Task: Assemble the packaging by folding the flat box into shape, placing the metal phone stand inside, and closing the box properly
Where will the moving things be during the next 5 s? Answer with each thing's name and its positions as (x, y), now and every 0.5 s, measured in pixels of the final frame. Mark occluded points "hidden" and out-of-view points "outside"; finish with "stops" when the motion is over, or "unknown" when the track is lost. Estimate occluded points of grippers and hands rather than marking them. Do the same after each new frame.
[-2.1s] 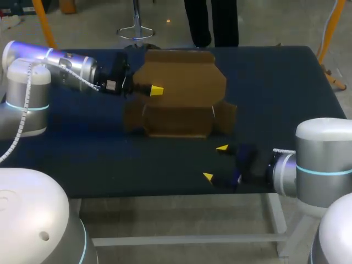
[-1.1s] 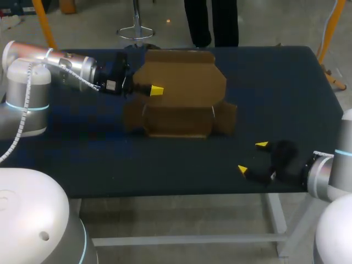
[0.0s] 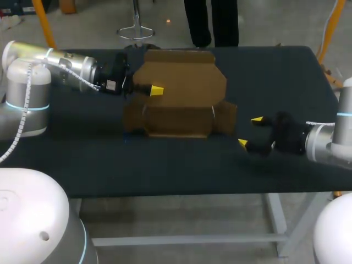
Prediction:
robot's right gripper: (250, 131) (237, 122) (232, 121) (228, 124) (224, 128) (216, 130) (209, 132) (212, 136) (218, 142) (224, 134) (223, 127)

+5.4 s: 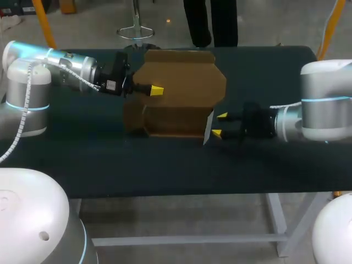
robot's right gripper: (219, 124) (215, 125) (213, 124) (213, 123) (211, 123) (213, 123) (211, 122) (212, 122) (212, 121) stops

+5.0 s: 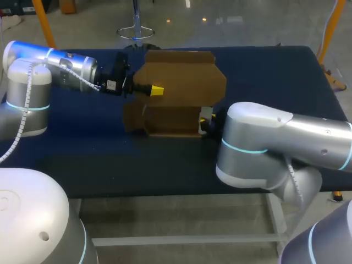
brown cardboard box: (176, 96) (174, 97) (171, 99) (173, 107) (178, 119) (186, 124) (189, 120) (191, 116) (192, 112) (192, 108) (191, 104)
robot's left gripper: (159, 90) (158, 90) (158, 88) (148, 86) (133, 84) (118, 92) (103, 87) (103, 86) (97, 87) (90, 92) (91, 95)
robot's right gripper: (210, 120) (210, 118) (208, 118) (207, 118) (210, 114) (210, 115) (208, 114) (209, 113) (210, 114) (213, 113) (219, 118)

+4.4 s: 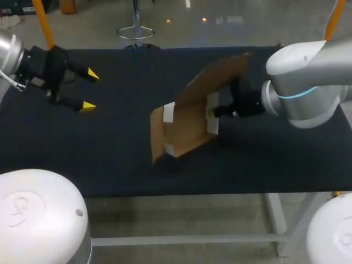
brown cardboard box: (193, 108) (191, 104) (190, 101) (189, 100) (185, 99) (188, 106) (187, 109) (188, 112) (184, 112) (178, 111) (175, 112)
robot's left gripper: (91, 92) (91, 95) (91, 95) (91, 95) (89, 97) (89, 103) (90, 104) (96, 108) (98, 110) (95, 112) (95, 113)
robot's right gripper: (213, 113) (218, 117) (217, 118) (217, 119) (219, 127) (227, 140) (226, 141) (228, 146) (226, 147) (219, 138) (217, 137)

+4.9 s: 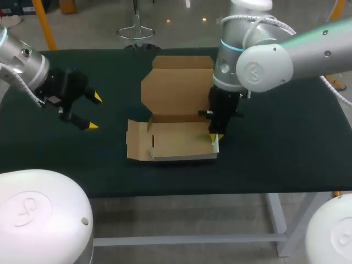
brown cardboard box: (175, 111) (172, 113) (173, 116) (171, 119) (171, 120) (170, 120) (170, 120) stops
robot's right gripper: (217, 138) (214, 137) (214, 140) (213, 142) stops

